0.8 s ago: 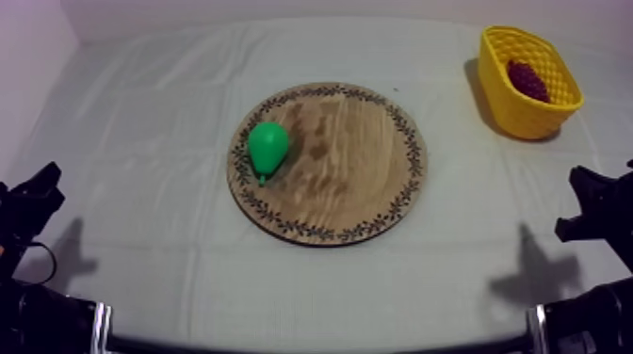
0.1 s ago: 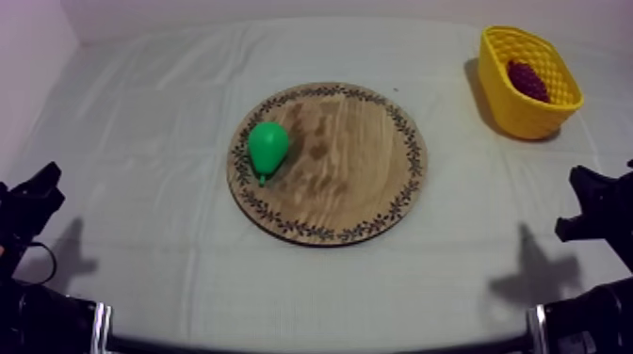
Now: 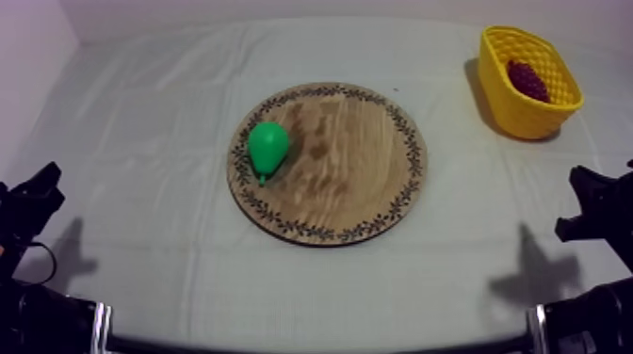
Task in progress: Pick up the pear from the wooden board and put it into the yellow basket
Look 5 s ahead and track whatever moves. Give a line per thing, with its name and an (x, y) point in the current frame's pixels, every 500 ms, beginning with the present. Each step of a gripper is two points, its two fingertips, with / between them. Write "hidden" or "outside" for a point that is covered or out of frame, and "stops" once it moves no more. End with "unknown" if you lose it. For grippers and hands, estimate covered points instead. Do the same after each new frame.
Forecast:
robot's right gripper: (578, 176)/(579, 176) (578, 176)/(579, 176) (578, 176)/(578, 176) (588, 129)/(589, 129) (525, 12)/(526, 12) (372, 4)/(373, 4) (280, 36)/(281, 36) (263, 73)/(263, 73) (262, 81)/(284, 72) (245, 105)/(304, 76) (252, 131)/(308, 103)

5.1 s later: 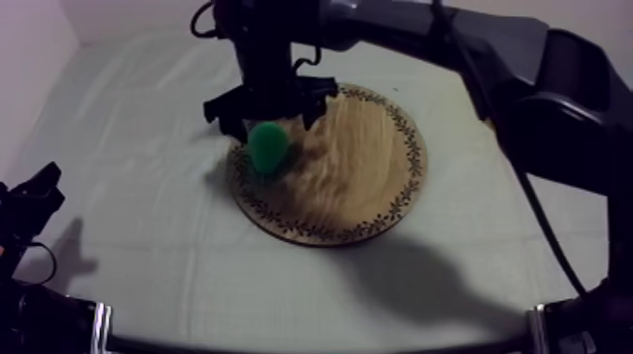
green pear: (268, 149) (268, 149) (274, 147) (318, 65) (490, 0) (571, 38) (547, 76) (536, 92) stops
robot's right gripper: (251, 138)/(308, 109) (250, 153)/(305, 125) (260, 146)/(298, 127) (302, 64)/(343, 48) outside (548, 40)/(583, 35) (507, 69)/(550, 62) (519, 44)/(566, 41) (555, 55)/(598, 53) (578, 138)/(604, 134) (580, 172)/(582, 171)

